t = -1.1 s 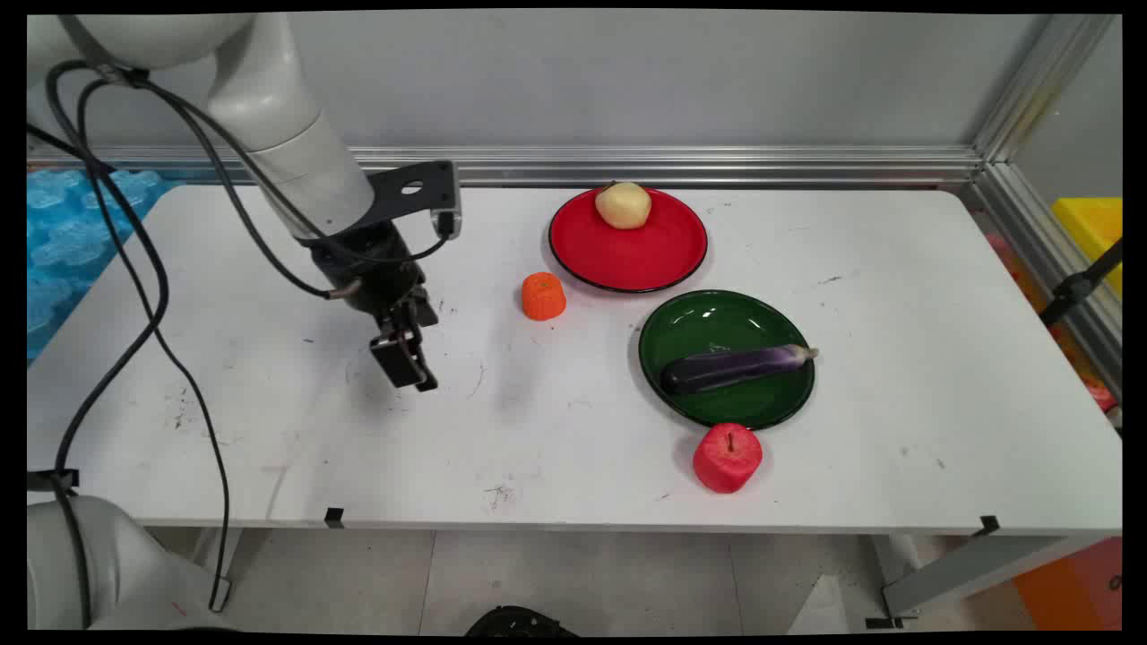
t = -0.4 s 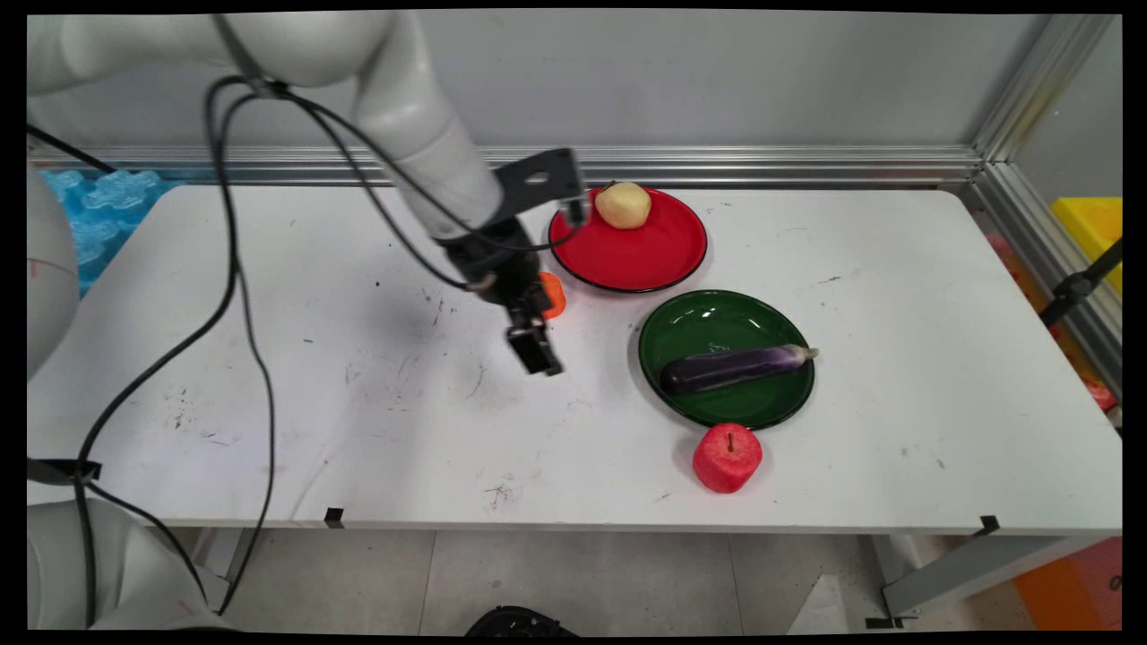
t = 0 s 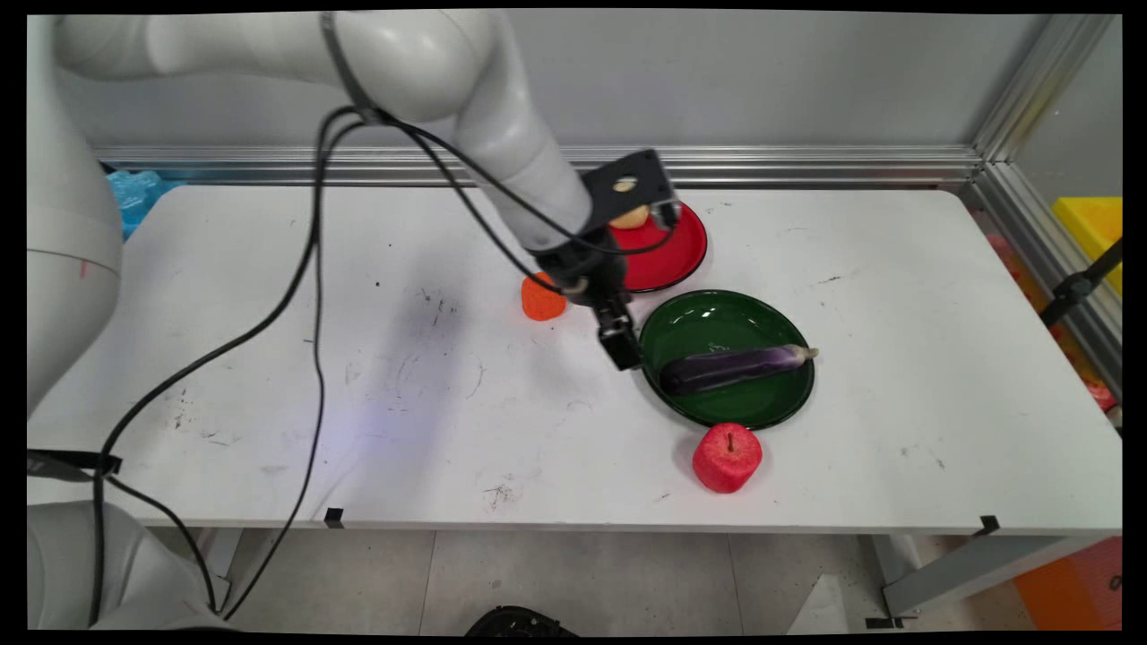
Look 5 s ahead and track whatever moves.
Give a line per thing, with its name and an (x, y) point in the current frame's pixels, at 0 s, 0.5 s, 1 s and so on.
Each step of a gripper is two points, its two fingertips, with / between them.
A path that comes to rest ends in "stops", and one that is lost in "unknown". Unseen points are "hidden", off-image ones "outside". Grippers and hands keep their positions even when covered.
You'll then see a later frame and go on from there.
purple eggplant: (731, 369) (731, 369) (731, 369) (731, 369) (736, 362) (728, 349) (694, 328) (637, 322) (580, 315) (554, 317) (558, 321)
robot gripper: (629, 367)/(620, 312) (689, 373)/(675, 319) (717, 387)/(703, 331) (717, 391)/(707, 348) (715, 383)/(709, 347) (703, 367)/(699, 337) (672, 344)/(668, 315) (615, 338)/(612, 309) (558, 331)/(556, 303) (533, 334)/(533, 305) (537, 338)/(537, 309)

